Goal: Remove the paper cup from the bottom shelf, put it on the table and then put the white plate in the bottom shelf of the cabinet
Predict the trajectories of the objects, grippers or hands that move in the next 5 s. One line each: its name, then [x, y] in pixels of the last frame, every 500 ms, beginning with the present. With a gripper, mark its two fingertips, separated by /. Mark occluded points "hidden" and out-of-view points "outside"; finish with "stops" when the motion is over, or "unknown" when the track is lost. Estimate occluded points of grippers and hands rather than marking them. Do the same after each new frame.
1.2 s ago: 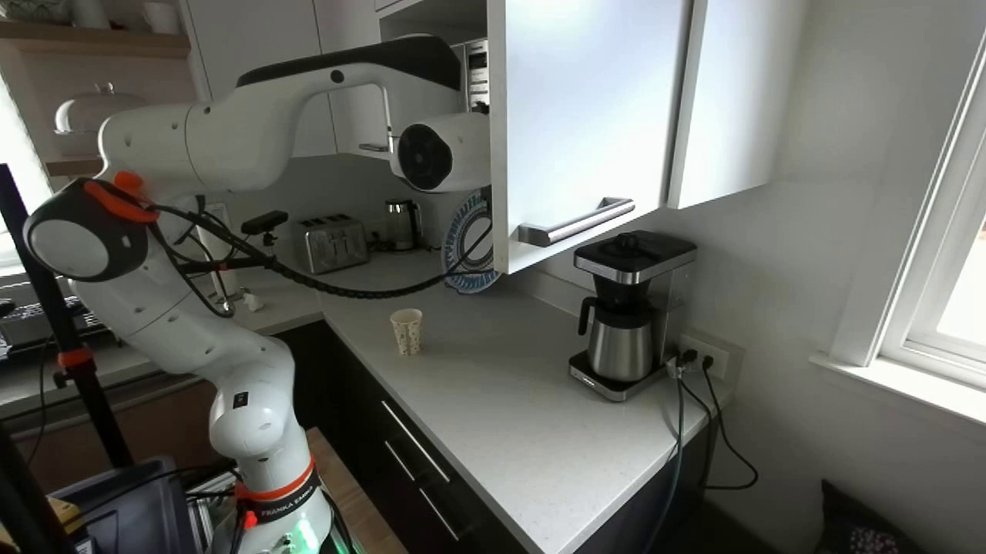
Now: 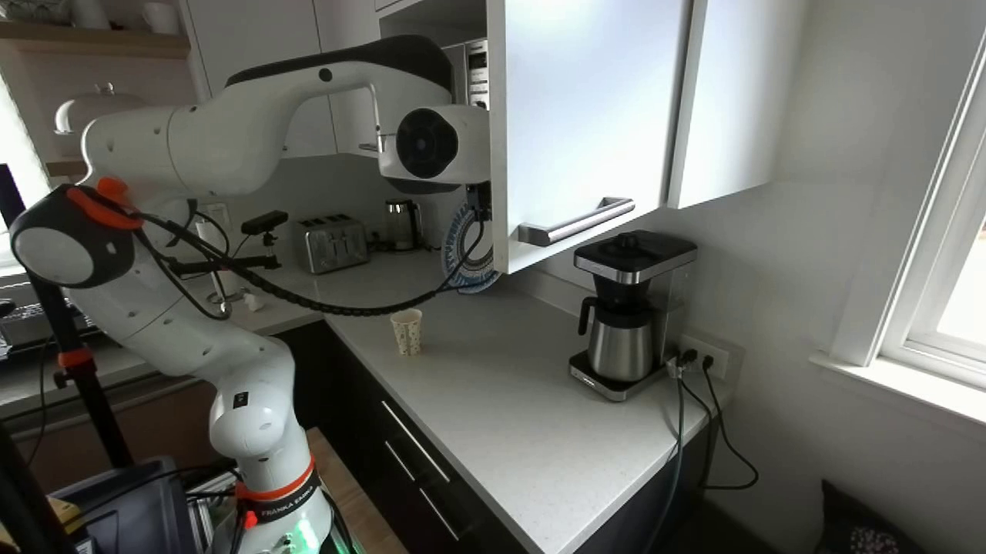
gripper: [570, 178]/[567, 126] [564, 181]/[558, 128] [562, 173]/[554, 121] [554, 157]/[542, 108] [557, 176]/[545, 131] [565, 173]/[551, 128] [554, 164]/[537, 119] [547, 175]/[529, 132] [536, 181]/[513, 142] [519, 168]/[485, 140] [505, 149]/[466, 135]

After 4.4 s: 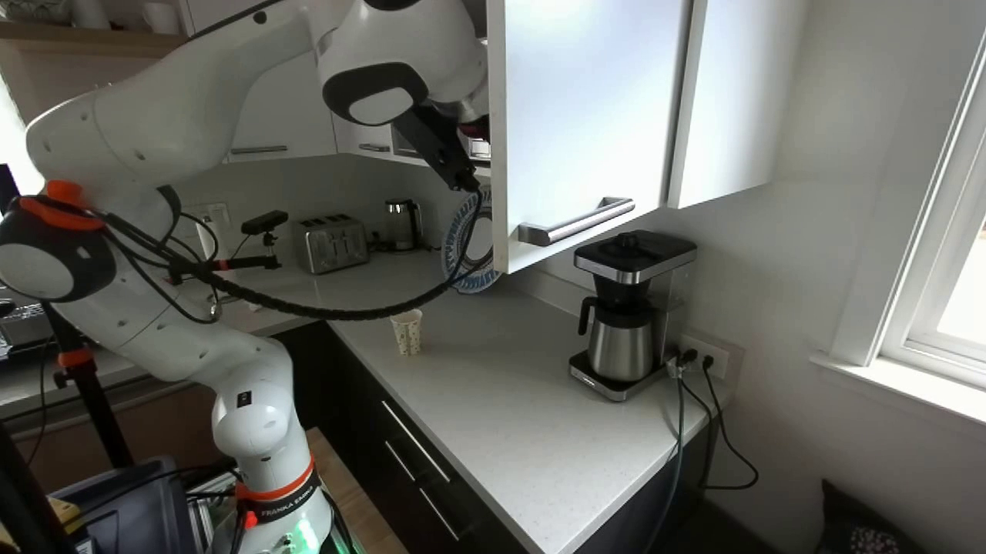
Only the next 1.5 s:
gripper: [523, 171]/[491, 141] [506, 153]/[467, 137] [505, 138]/[464, 133] [505, 137]/[463, 133]

